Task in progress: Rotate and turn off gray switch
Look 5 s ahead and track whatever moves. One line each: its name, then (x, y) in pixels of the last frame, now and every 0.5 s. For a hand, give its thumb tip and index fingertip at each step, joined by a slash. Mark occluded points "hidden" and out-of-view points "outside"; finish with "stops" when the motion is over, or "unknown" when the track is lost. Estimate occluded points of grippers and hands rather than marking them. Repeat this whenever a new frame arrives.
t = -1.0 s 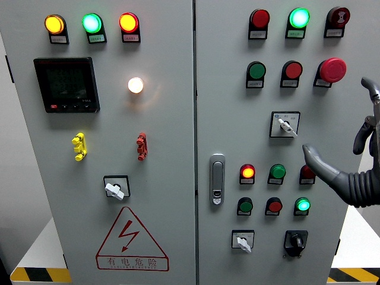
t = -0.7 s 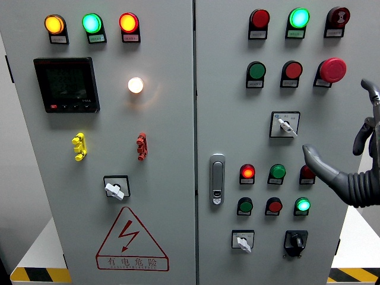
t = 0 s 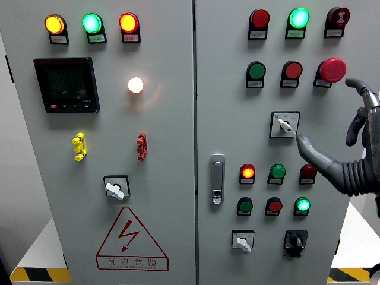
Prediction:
gray robot hand: (299, 137)/(347, 82) (299, 137)/(331, 119) (284, 140)/(313, 133) (276, 138)/(304, 132) (270, 138)/(298, 132) (267, 138)/(296, 132) (267, 136)/(295, 131) (267, 136)/(295, 132) (267, 138)/(296, 135) (269, 136)/(296, 136) (271, 130)/(294, 134)

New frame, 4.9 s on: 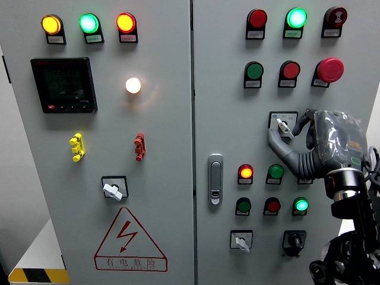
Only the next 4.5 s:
gray robot hand: (271, 131)/(294, 134) (273, 130)/(294, 134) (278, 127)/(294, 134) (280, 125)/(294, 136) (280, 126)/(292, 138) (283, 125)/(293, 137) (283, 123)/(293, 128) (291, 131)/(308, 113) (298, 143)/(325, 104) (309, 150)/(344, 97)

